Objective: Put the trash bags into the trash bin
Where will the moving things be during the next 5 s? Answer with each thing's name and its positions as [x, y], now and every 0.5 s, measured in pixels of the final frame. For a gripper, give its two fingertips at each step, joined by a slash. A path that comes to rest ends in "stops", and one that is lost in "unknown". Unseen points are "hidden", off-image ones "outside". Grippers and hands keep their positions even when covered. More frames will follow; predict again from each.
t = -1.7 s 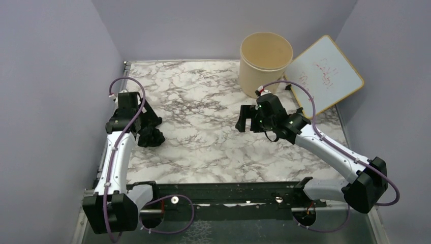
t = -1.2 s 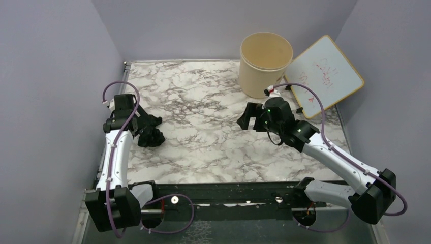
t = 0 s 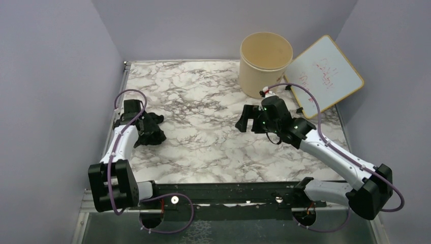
black plastic trash bag: [152, 131] [159, 126] [186, 125] [208, 133] [206, 134] [210, 137] [212, 140] [210, 141] [210, 143] [212, 146] [212, 149]
robot's left gripper: [141, 142]/[155, 131] [156, 135]/[157, 135] [180, 134]/[180, 134] [194, 142]/[203, 141] [178, 135]/[195, 131] [165, 139]/[182, 130] [180, 139]/[194, 132] [196, 145]/[207, 138] [202, 148]/[204, 146] [203, 148]/[203, 148] [209, 150]/[209, 150]
robot's right gripper: [237, 125]/[254, 125] [235, 127]/[253, 126] [231, 126]/[249, 126] [216, 137]/[229, 137] [209, 138]/[221, 140] [212, 139]/[214, 140] [218, 147]/[218, 147] [213, 144]/[213, 144] [217, 150]/[218, 150] [218, 137]/[231, 138] [223, 142]/[226, 142]

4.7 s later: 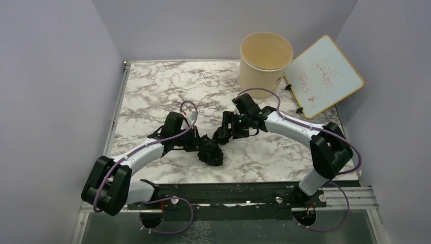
black plastic trash bag: [213, 148] [215, 147] [226, 140] [226, 144] [226, 136] [228, 124] [232, 129] stops
robot's left gripper: [208, 149]/[208, 149] [198, 148]/[209, 147] [193, 146]/[208, 142] [211, 151]/[226, 150] [211, 154]/[218, 154] [208, 121]/[208, 121] [191, 134]/[202, 140] [186, 130]/[202, 132] [197, 126]/[213, 126] [213, 132]/[220, 131] [208, 127]/[208, 127]
robot's right gripper: [219, 137]/[232, 138] [225, 140]/[225, 140] [242, 137]/[242, 137] [245, 144]/[245, 144] [244, 141]/[244, 141] [259, 130]/[259, 130] [271, 135]/[272, 135] [274, 139]/[274, 139] [268, 135]/[268, 135] [262, 136]/[262, 136] [262, 137]/[262, 137]

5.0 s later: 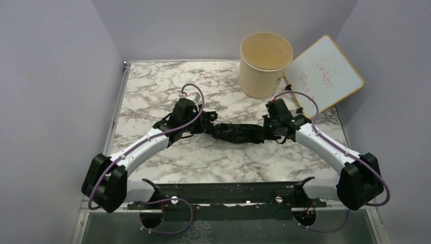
black plastic trash bag: [234, 131] [230, 135] [233, 138] [232, 141] [231, 137] [222, 129] [216, 132] [210, 144] [211, 139] stops
robot's left gripper: [209, 127]/[209, 127] [196, 133]/[196, 133] [204, 137]/[205, 136] [190, 135]/[207, 134] [181, 117]/[200, 118] [199, 110]/[213, 119] [213, 126]/[217, 129] [210, 142]/[210, 142] [208, 136]/[208, 136] stops
robot's right gripper: [262, 137]/[262, 137] [260, 137]/[267, 138] [245, 124]/[255, 124] [222, 143]/[231, 139] [223, 152]/[232, 150] [238, 140]/[250, 147] [232, 130]/[243, 135] [225, 121]/[235, 123] [228, 142]/[236, 146] [216, 136]/[222, 139] [219, 140]/[219, 140]

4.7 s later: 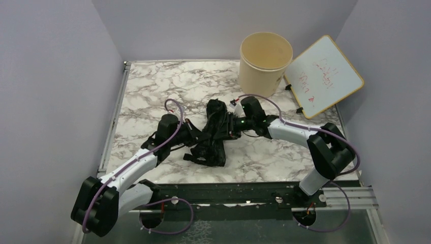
robot's left gripper: [209, 136]/[209, 136] [202, 137]/[202, 137] [198, 140]/[198, 140] [197, 142]/[197, 142] [197, 143]/[197, 143] [197, 141]/[197, 141] [198, 140]/[198, 140] [198, 140]/[198, 140] [198, 139]/[198, 139] [197, 140]/[199, 139] [183, 130]/[199, 124]
robot's right gripper: [214, 138]/[217, 139] [228, 138]/[228, 138] [241, 136]/[241, 136] [249, 131]/[251, 130] [245, 129]/[252, 128] [223, 152]/[231, 142] [202, 189]/[205, 173] [195, 183]/[198, 166] [196, 174]/[198, 166] [199, 169]/[199, 169] [213, 140]/[213, 140]

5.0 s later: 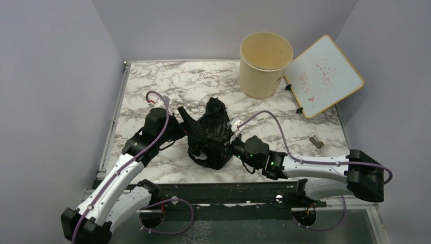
robot's left gripper: [183, 130]/[199, 124] [182, 143]/[197, 136] [182, 145]/[197, 138] [182, 145]/[197, 139] [181, 151]/[197, 144] [181, 155]/[195, 146] [181, 153]/[193, 143] [181, 153]/[194, 143] [181, 154]/[194, 144] [180, 155]/[193, 145] [172, 152]/[185, 141]
robot's right gripper: [212, 140]/[212, 140] [221, 128]/[221, 128] [220, 125]/[220, 128] [223, 115]/[220, 120] [225, 114]/[222, 123] [214, 128]/[222, 128] [213, 122]/[223, 127] [217, 128]/[226, 137] [211, 142]/[216, 145] [203, 153]/[208, 151] [194, 164]/[202, 158]

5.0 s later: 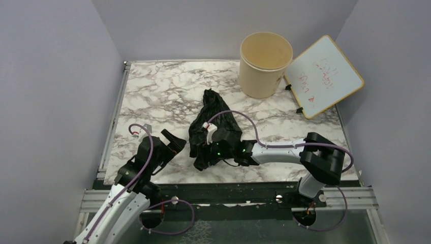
black plastic trash bag: [213, 130] [214, 125] [221, 114] [222, 117] [220, 125] [224, 127] [225, 123] [225, 119] [224, 114] [224, 120] [231, 132]
robot's left gripper: [172, 152]/[185, 141] [168, 152]/[180, 140] [174, 149]/[186, 139] [184, 145]/[196, 135] [184, 143]/[195, 136] [194, 153]/[205, 149] [203, 147]/[213, 146] [219, 140]/[222, 140] [206, 117]/[206, 117] [200, 118]/[200, 118] [222, 131]/[222, 131]
robot's right gripper: [194, 164]/[202, 158] [197, 150]/[197, 150] [225, 106]/[225, 106] [217, 106]/[217, 106] [226, 110]/[226, 110] [234, 113]/[234, 113] [233, 116]/[233, 116] [232, 110]/[232, 110] [250, 98]/[250, 98] [261, 125]/[275, 129] [256, 146]/[263, 158]

